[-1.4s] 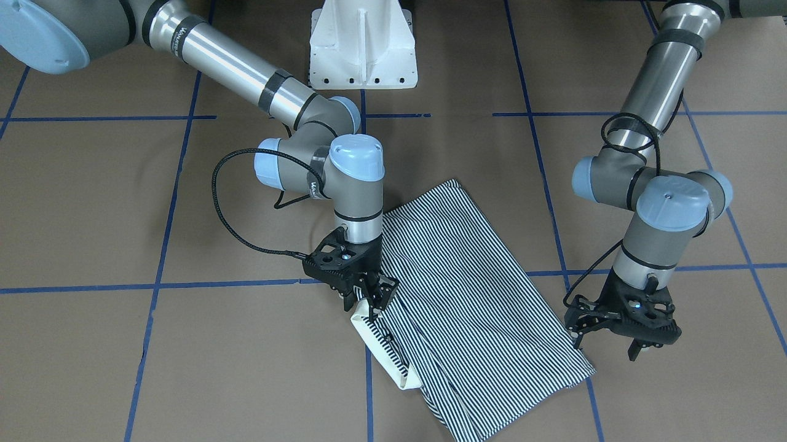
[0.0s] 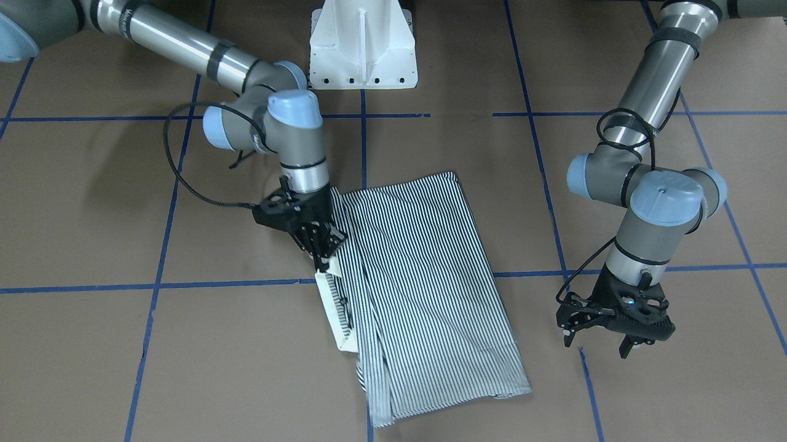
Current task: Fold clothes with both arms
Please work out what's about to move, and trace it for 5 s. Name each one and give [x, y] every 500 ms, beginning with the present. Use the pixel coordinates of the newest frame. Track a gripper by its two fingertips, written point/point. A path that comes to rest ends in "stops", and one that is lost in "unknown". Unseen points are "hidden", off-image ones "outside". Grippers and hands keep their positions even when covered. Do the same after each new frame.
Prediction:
striped shirt with white collar: [421, 297] [404, 286] [388, 274] [372, 263] stops
robot's left gripper: [620, 355]/[568, 344] [615, 353]/[564, 342] [614, 353]/[563, 342] [612, 352]/[561, 341] [611, 351]/[560, 340] [610, 351]/[560, 340] [608, 350]/[558, 339] stops
robot's right gripper: [324, 271]/[322, 271] [304, 235]/[302, 235] [288, 228]/[286, 228] [288, 220]/[278, 219] [312, 200]/[271, 197] [326, 186]/[283, 184] [321, 190]/[287, 191] [323, 192]/[294, 194] [324, 191]/[302, 192] [323, 187]/[304, 188] [317, 187]/[302, 188]

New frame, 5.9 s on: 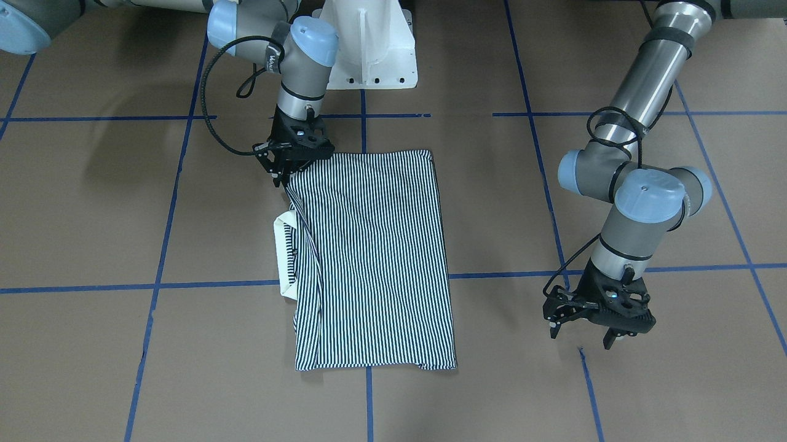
robot's right gripper: [284, 186]/[278, 186] [276, 183]/[268, 183] [293, 185]/[277, 186] [317, 216]/[303, 218] [320, 225]/[305, 228] [314, 225]/[300, 227] [308, 226]/[304, 226] [305, 226]/[305, 226] [278, 219]/[277, 219] [280, 218]/[265, 220] [305, 229]/[260, 236]

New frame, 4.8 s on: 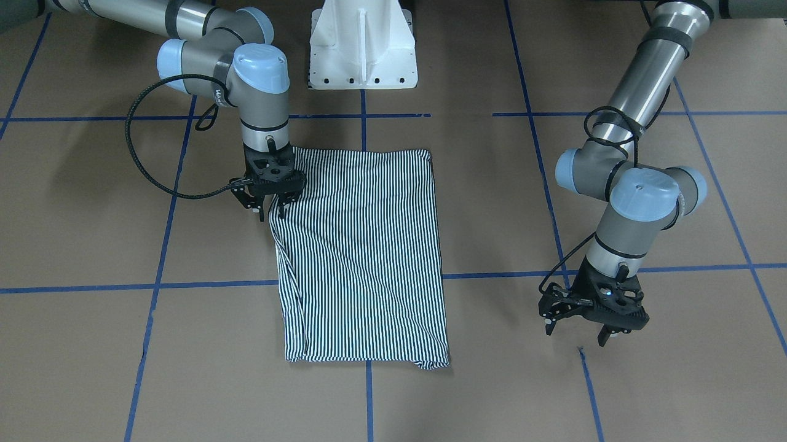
robot's left gripper: [597, 343]/[549, 332] [594, 342]/[545, 331] [586, 339]/[537, 326] [582, 336]/[533, 323] [582, 336]/[533, 323] [576, 328]/[529, 316] [526, 265]/[485, 256] [463, 190]/[429, 182] [442, 171]/[414, 167] [435, 169]/[414, 166] [430, 164]/[409, 162]
robot's right gripper: [291, 220]/[258, 225] [310, 245]/[264, 251] [301, 255]/[256, 260] [276, 271]/[230, 277] [221, 293]/[169, 303] [232, 287]/[179, 298] [271, 220]/[223, 227] [303, 157]/[262, 159] [315, 139]/[277, 140] stops

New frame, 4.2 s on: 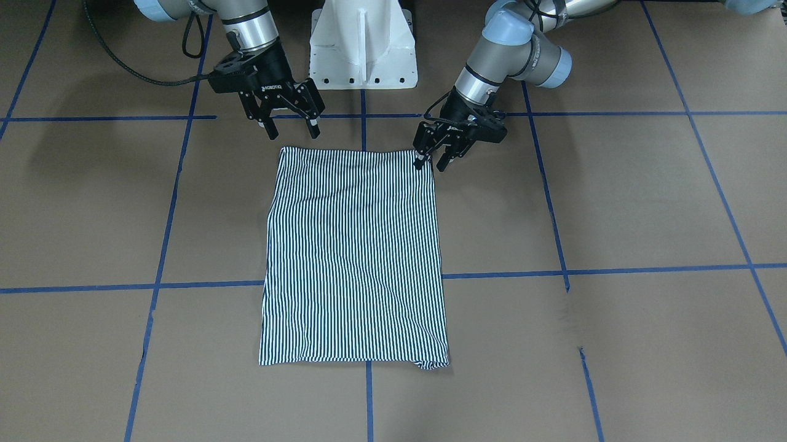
robot's left gripper: [437, 171]/[416, 168] [433, 167]/[412, 165] [427, 162]/[406, 159] [419, 161]/[404, 158] [410, 159]/[409, 159] stops
robot's right gripper: [316, 138]/[277, 140] [315, 138]/[277, 140] [315, 138]/[277, 140] [316, 138]/[277, 140] [318, 140]/[282, 140] [322, 150]/[292, 143] [321, 161]/[294, 150] [322, 171]/[296, 158] [325, 176]/[299, 164] [320, 176]/[301, 166] [313, 174]/[309, 171]

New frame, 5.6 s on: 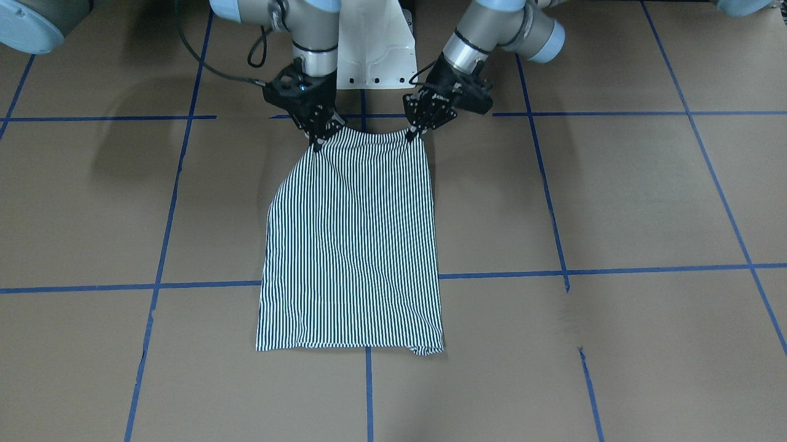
striped shirt with white collar: [352, 246] [354, 221] [356, 196] [357, 197] [357, 205] [357, 213] [357, 216] stops
robot's left gripper: [409, 129]/[408, 128] [414, 63]/[413, 62] [411, 114]/[410, 113] [421, 166]/[420, 166] [426, 211]/[425, 211] [429, 229]/[428, 230] [458, 232]/[430, 230] [498, 233]/[452, 223] stops
robot's right gripper: [315, 138]/[313, 137] [306, 96]/[304, 95] [313, 128]/[311, 127] [326, 180]/[324, 180] [328, 218]/[326, 217] [329, 237]/[325, 235] [345, 236]/[314, 229] [363, 210]/[320, 206] [353, 213]/[311, 211] [308, 276]/[261, 272] [262, 331]/[207, 331]

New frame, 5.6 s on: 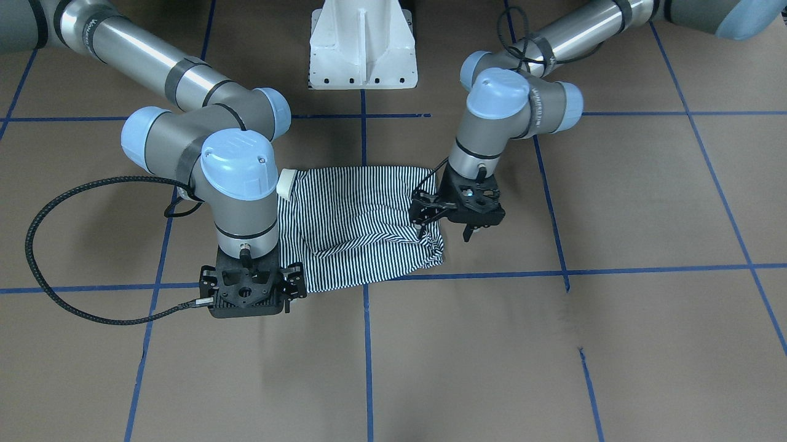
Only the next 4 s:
robot's left gripper: [463, 239]/[421, 236] [447, 233]/[405, 231] [446, 230]/[405, 227] [448, 232]/[408, 230] [473, 270]/[430, 270] [517, 311]/[469, 308] [542, 300]/[492, 289] stops
robot's right gripper: [286, 309]/[231, 313] [287, 307]/[232, 311] [286, 306]/[232, 310] [285, 306]/[231, 310] [286, 305]/[232, 309] [308, 291]/[257, 293] [342, 264]/[301, 264] [331, 262]/[313, 261] [326, 262]/[312, 262]

